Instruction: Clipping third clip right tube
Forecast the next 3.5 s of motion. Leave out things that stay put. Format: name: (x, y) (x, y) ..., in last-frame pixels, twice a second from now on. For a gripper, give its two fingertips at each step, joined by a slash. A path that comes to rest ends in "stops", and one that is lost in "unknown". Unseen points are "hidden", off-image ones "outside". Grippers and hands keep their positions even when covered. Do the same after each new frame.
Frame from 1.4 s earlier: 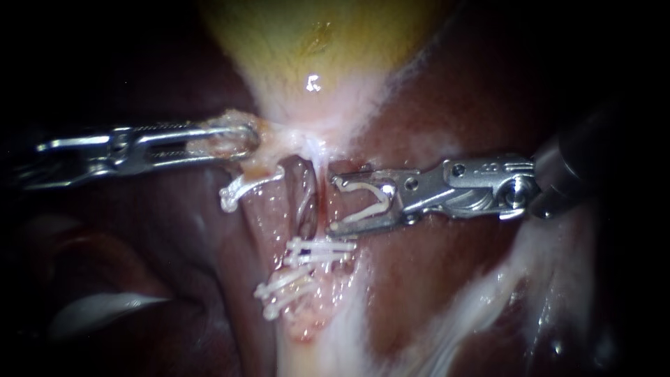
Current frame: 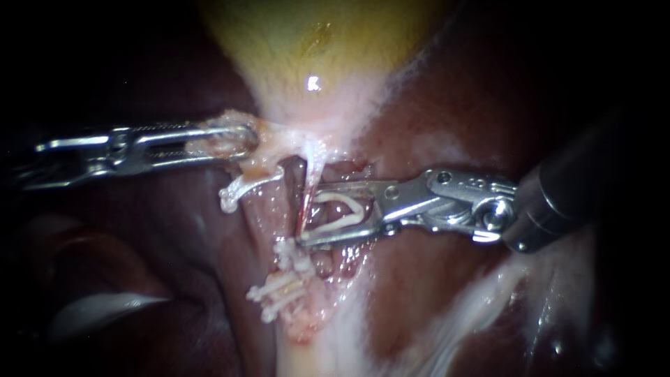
white surgical clip: (337, 215) (331, 213) (324, 213) (317, 211) (312, 209) (307, 206) (311, 203) (313, 204)
right gripper: (311, 190)/(298, 243) (301, 189)/(294, 240) (291, 189)/(287, 239) (282, 191)/(278, 237) (277, 193)/(271, 229) (271, 197)/(266, 219) (273, 197)/(270, 208) (275, 200)/(273, 210)

